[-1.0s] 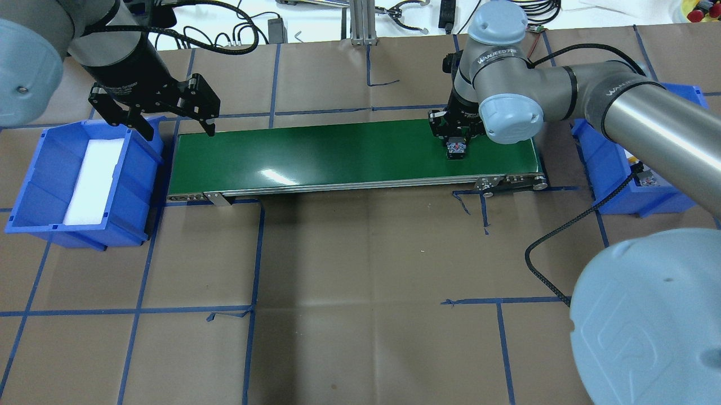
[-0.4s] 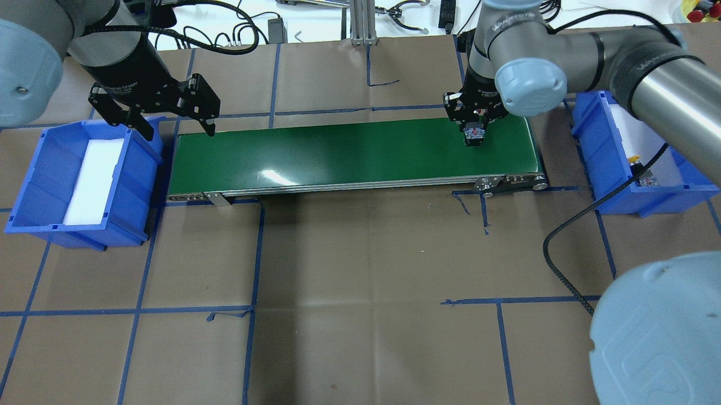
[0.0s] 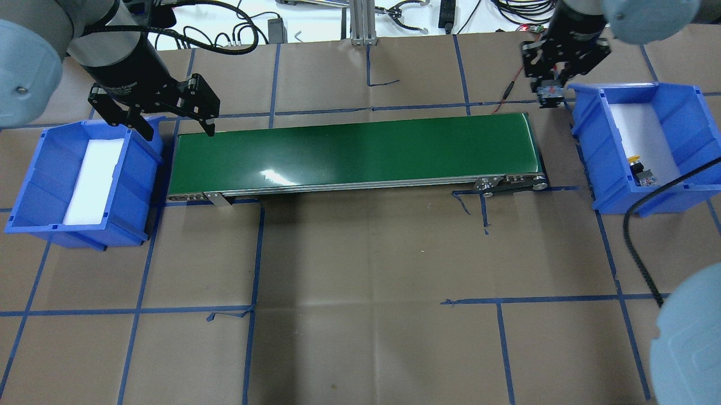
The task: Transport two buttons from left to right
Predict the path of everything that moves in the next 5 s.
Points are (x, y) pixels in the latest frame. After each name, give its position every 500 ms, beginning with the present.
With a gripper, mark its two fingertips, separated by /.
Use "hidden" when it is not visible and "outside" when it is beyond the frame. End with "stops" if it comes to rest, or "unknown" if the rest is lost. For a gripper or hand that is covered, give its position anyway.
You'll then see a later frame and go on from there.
red-capped push button: (550, 94) (682, 82) (688, 103) (651, 111) (635, 116) (629, 125) (624, 127) stops
robot's right gripper: (532, 90)/(554, 89) (661, 75)/(684, 73) (674, 98)/(694, 96) (634, 104)/(653, 101) (617, 114)/(634, 111) (613, 125)/(630, 122) (611, 125)/(645, 120) (623, 109)/(665, 101) (653, 73)/(704, 62) (610, 48)/(670, 43) (495, 85)/(555, 83)

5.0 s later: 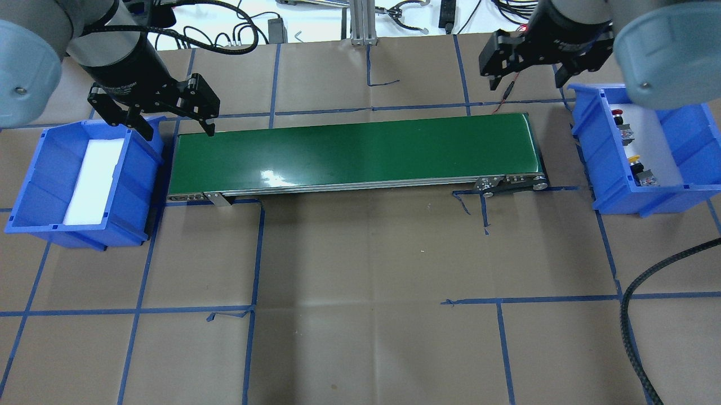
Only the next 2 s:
robot's right gripper: (495, 85)/(555, 83) (473, 122)/(532, 120) (475, 126)/(535, 124) stops

